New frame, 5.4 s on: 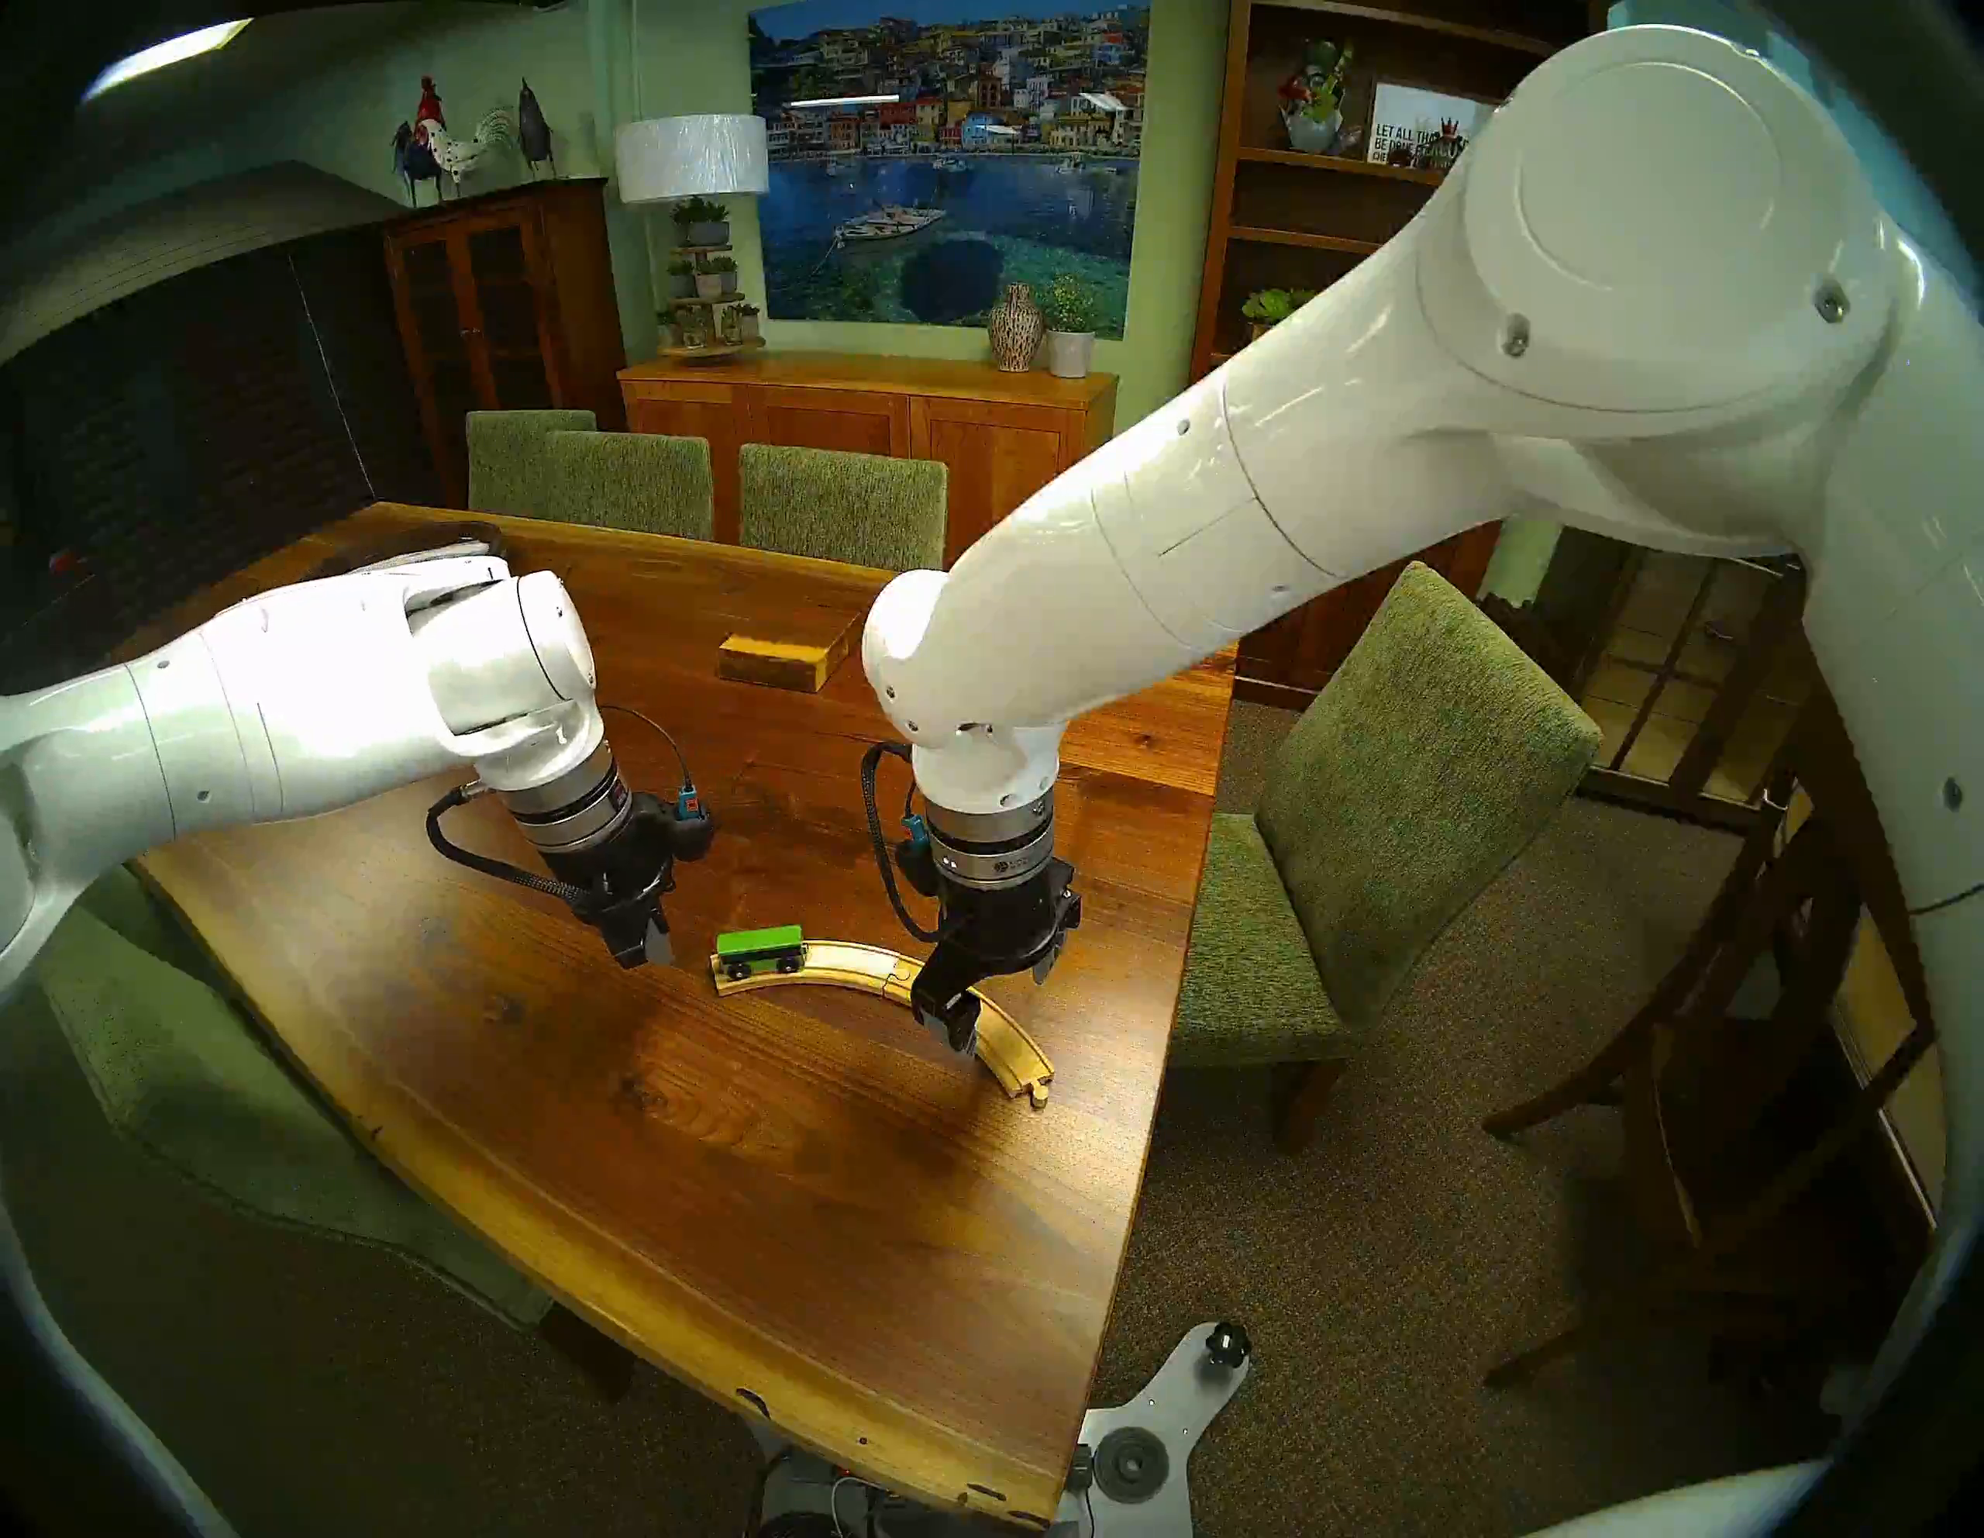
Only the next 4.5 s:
green toy train car: [759, 952] [759, 952] [761, 952] [777, 950] [811, 947] [840, 949] [864, 953] [874, 956] [884, 959] [890, 961]
robot's left gripper: [655, 930]/[655, 935] [660, 943]/[661, 946] [686, 931]/[686, 934] [711, 926]/[712, 929] [749, 921]/[750, 923] [781, 932]/[782, 934] [805, 919]/[805, 921] [829, 919]/[830, 922] [841, 941]/[841, 944] [797, 937]/[797, 940]

